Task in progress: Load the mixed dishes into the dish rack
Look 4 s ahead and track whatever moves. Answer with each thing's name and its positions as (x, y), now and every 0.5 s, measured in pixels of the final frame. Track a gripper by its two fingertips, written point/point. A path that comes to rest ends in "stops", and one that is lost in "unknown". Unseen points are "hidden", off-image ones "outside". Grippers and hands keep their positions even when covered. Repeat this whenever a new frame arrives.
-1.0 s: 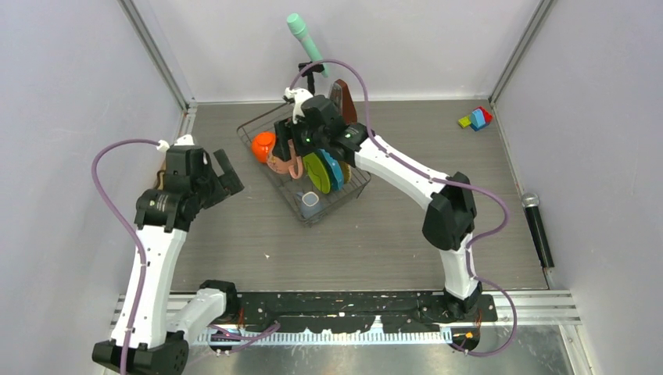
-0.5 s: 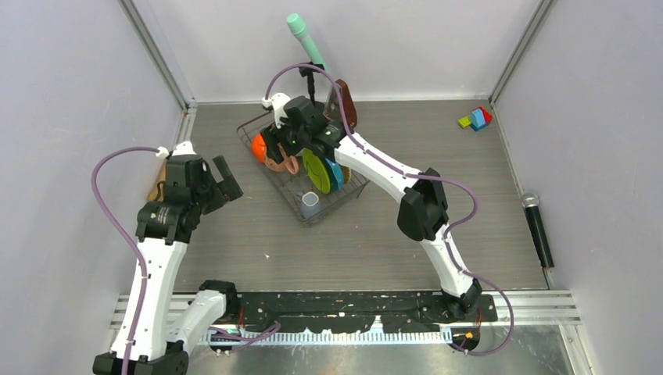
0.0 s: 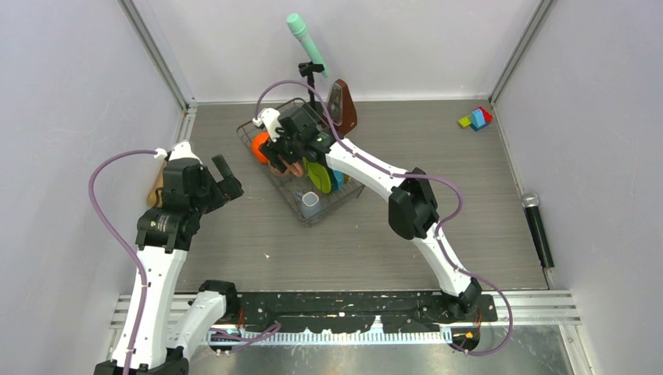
robot's left gripper: (207, 197)/(238, 182) (210, 198)/(241, 184) (211, 199)/(242, 184) (209, 199)/(240, 184) (219, 198)/(249, 187) (221, 188)/(249, 176) (210, 189)/(241, 183) (219, 192)/(245, 187) (224, 187)/(252, 184)
robot's right gripper: (273, 164)/(286, 146) (273, 172)/(285, 154) (274, 171)/(287, 152) (265, 156)/(283, 134) (287, 132)/(312, 109) (406, 138)/(439, 137) (433, 177)/(462, 187) (441, 177)/(468, 188) (446, 180)/(470, 190)

